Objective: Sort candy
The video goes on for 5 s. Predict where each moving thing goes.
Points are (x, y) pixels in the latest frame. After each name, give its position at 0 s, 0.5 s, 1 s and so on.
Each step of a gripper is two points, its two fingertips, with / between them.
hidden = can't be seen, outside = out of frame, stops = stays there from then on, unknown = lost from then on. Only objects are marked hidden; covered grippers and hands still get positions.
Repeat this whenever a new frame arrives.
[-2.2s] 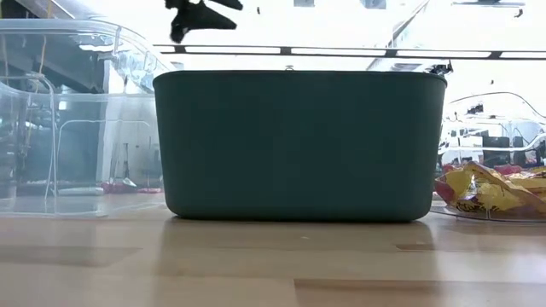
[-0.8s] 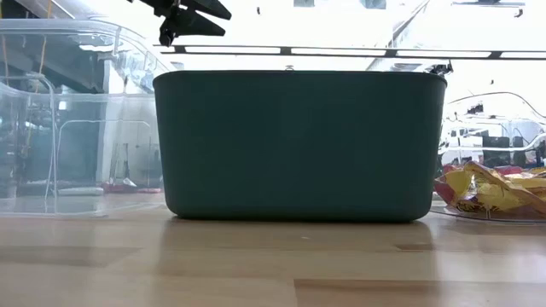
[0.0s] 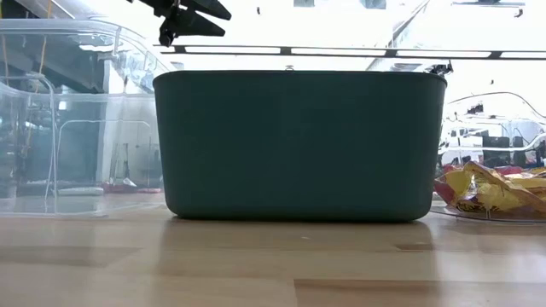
red candy packet: hidden hidden (206, 10) (127, 24) (120, 44) (119, 100) (116, 165) (115, 191) stops
large clear plastic bin: (82, 118) (82, 118) (82, 118) (82, 118) (82, 118) (78, 118) (72, 118) stops
robot's left gripper: (225, 32)/(231, 19) (228, 25)/(233, 9) (234, 4)/outside outside outside outside outside outside (200, 10)/(207, 1) (144, 115)/(157, 116) (113, 163)/(127, 167)
robot's right gripper: outside outside outside/(206, 1) (139, 24)/(144, 33) (118, 55)/(145, 80) (164, 70)/(180, 81) (199, 37)/(212, 48) (290, 35)/(298, 41) (343, 80)/(357, 96) (337, 96)/(348, 108) (332, 93)/(346, 106)

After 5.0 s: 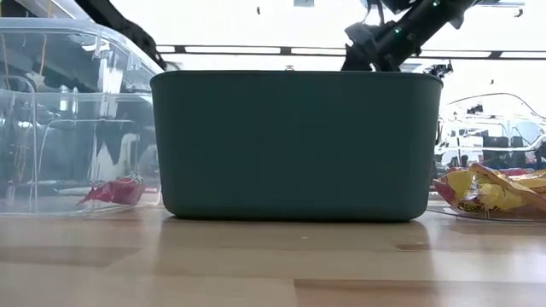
red candy packet: hidden hidden hidden hidden (154, 61) (88, 78) (34, 114) (28, 193) stops
robot's left gripper: (113, 163)/(127, 167) (106, 171)/(121, 177) (105, 183)/(117, 187) (118, 153)/(119, 153) (157, 27)/(157, 27) (52, 16)/(52, 16) (42, 93)/(30, 82) (78, 64)/(57, 33) (161, 12)/outside (166, 2)/outside (163, 6)/outside
robot's right gripper: (332, 93)/(346, 106) (331, 92)/(346, 105) (330, 92)/(346, 106) (331, 93)/(346, 105) (328, 90)/(343, 99) (310, 54)/(320, 77) outside/(316, 29) (366, 77)/(391, 89) (412, 158)/(440, 158) (435, 183)/(464, 178) (439, 199)/(466, 192)

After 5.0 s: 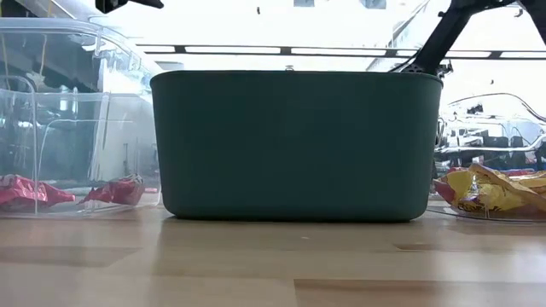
red candy packet: (28, 193) (28, 193) (28, 193) (28, 193) (20, 194) (7, 197) stops
red candy packet: hidden hidden hidden (218, 5) (160, 75) (63, 192) stops
robot's left gripper: (163, 6)/outside (161, 3)/outside outside outside outside outside outside outside outside outside outside
robot's right gripper: (439, 199)/(466, 192) (466, 201)/(468, 200) (403, 143)/(403, 143) (275, 35)/(275, 35) (136, 3)/(136, 4) (136, 17)/(153, 48) (310, 34)/(309, 52) (373, 3)/(378, 33) (372, 24)/(379, 52) stops

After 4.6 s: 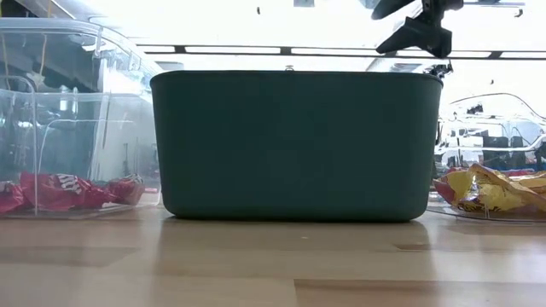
red candy packet: hidden hidden hidden hidden (55, 21) (67, 71) (79, 121) (90, 171) stops
robot's left gripper: outside outside outside outside (63, 48)/(56, 21) (83, 73)/(93, 53) (131, 31)/outside (159, 29)/(171, 10) (159, 34)/(173, 16) (157, 34)/(172, 18) (154, 32)/(168, 16)
robot's right gripper: (372, 23)/(378, 52) (371, 23)/(379, 52) (371, 24)/(378, 52) (371, 24)/(378, 52) (368, 21)/(375, 49) (353, 6)/(362, 37) (339, 0)/(348, 31) (282, 81)/(299, 93) (299, 173)/(318, 174) (303, 193)/(321, 195) (316, 170)/(318, 171)

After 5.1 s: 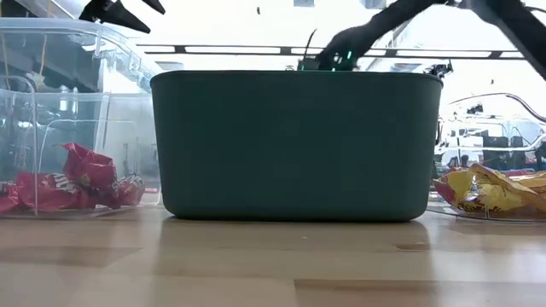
red candy packet: hidden hidden (115, 10) (100, 82) (85, 153) (78, 182) stops
robot's left gripper: (150, 30)/(164, 14) (145, 26)/(158, 8) (146, 26)/(159, 8) (150, 26)/(164, 8) (163, 38)/(178, 20) (172, 42)/(185, 22) (172, 42)/(184, 24) (173, 42)/(184, 25) (173, 41)/(184, 25) (176, 37)/(188, 20) (179, 34)/(190, 15)
robot's right gripper: (324, 153)/(324, 153) (273, 87)/(273, 87) (128, 17)/(128, 17) (128, 4)/(148, 40) outside/(318, 30) outside outside outside outside outside outside

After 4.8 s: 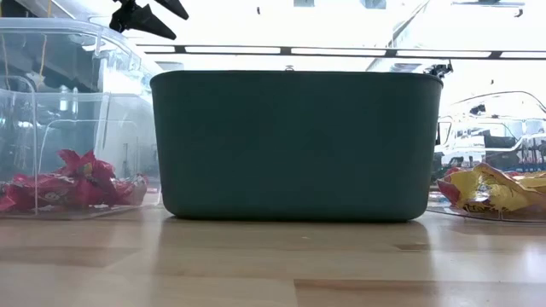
red candy packet: hidden hidden hidden (95, 38) (88, 164) (88, 165) (90, 168) (92, 172) stops
robot's left gripper: (176, 37)/(188, 20) (195, 9)/outside outside outside outside outside (192, 100)/(207, 93) (151, 172)/(172, 173) (147, 189)/(163, 192) (185, 147)/(185, 147) (102, 5)/(102, 5)
robot's right gripper: outside outside outside (81, 2)/(95, 23) (99, 8)/(117, 35) (252, 61)/(255, 71) (357, 76)/(365, 89) (367, 94)/(374, 110) (361, 93)/(370, 110) (354, 87)/(364, 104) (340, 66)/(351, 89)

